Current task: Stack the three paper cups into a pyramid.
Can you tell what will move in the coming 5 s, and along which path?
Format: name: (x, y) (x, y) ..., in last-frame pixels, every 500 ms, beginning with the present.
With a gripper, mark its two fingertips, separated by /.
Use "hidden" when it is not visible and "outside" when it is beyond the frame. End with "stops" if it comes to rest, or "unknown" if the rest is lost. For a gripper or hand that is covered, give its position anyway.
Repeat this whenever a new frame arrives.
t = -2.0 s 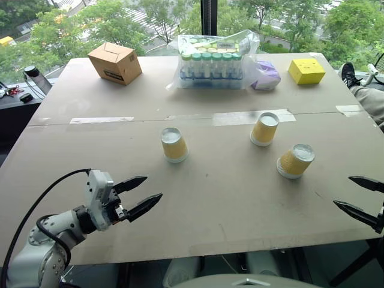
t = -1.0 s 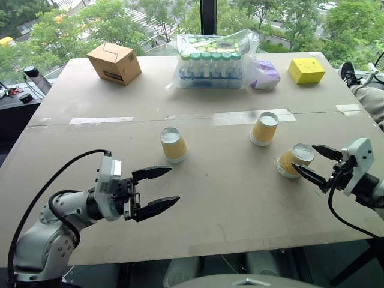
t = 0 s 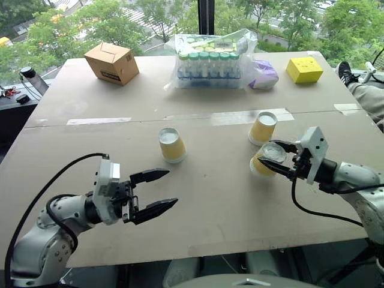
yellow paper cup: (268, 160) (244, 154) stops
yellow paper cup: (173, 145) (173, 145) (173, 145) (173, 145) (172, 146) (208, 142) (212, 151) (218, 151) (220, 154) (213, 159) (212, 160)
left gripper: (170, 171)/(178, 199) (167, 169)/(178, 195) (158, 152)/(173, 170) (162, 137)/(178, 150) (173, 130)/(187, 140) (214, 125)/(225, 139) (221, 135)/(228, 149) (228, 136)/(234, 151) (230, 139)/(237, 159) (210, 143)/(218, 166) (194, 151)/(204, 173)
right gripper: (269, 141)/(257, 158) (241, 136)/(232, 152) (240, 126)/(227, 152) (259, 135)/(246, 167) (280, 152)/(267, 188) (285, 154)/(269, 188) (286, 157)/(268, 191) (288, 157)/(269, 190) (288, 156)/(268, 189) (291, 137)/(269, 162) (285, 119)/(264, 137)

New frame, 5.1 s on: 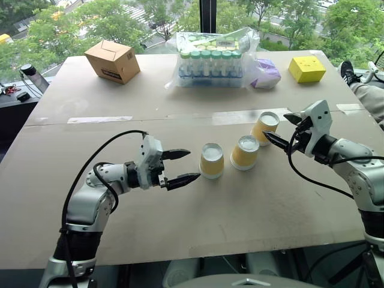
yellow paper cup: (212, 160) (212, 160) (212, 160) (212, 160) (216, 158) (220, 156) (222, 155) (220, 157) stops
left gripper: (191, 152)/(201, 174) (201, 151)/(211, 172) (211, 148)/(218, 170) (214, 149)/(221, 170) (217, 149)/(222, 166) (220, 147)/(226, 164) (222, 146)/(228, 163) (218, 147)/(225, 167) (206, 153)/(214, 174) (191, 160)/(200, 184) (177, 168)/(186, 193)
right gripper: (283, 115)/(262, 131) (288, 130)/(270, 154) (292, 148)/(275, 176) (293, 151)/(274, 179) (293, 152)/(275, 180) (293, 153)/(274, 181) (293, 154)/(274, 181) (292, 154)/(274, 182) (287, 144)/(269, 170) (277, 129)/(261, 149) (268, 115)/(253, 128)

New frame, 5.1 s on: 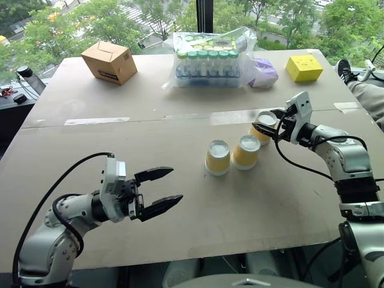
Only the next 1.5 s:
yellow paper cup: (263, 128) (256, 129) (247, 130) (238, 130)
left gripper: (174, 169)/(184, 195) (171, 168)/(179, 196) (169, 168)/(175, 197) (166, 169)/(170, 198)
right gripper: (266, 112)/(251, 124) (257, 112)/(244, 127) (248, 111)/(237, 130) (238, 110)/(229, 133)

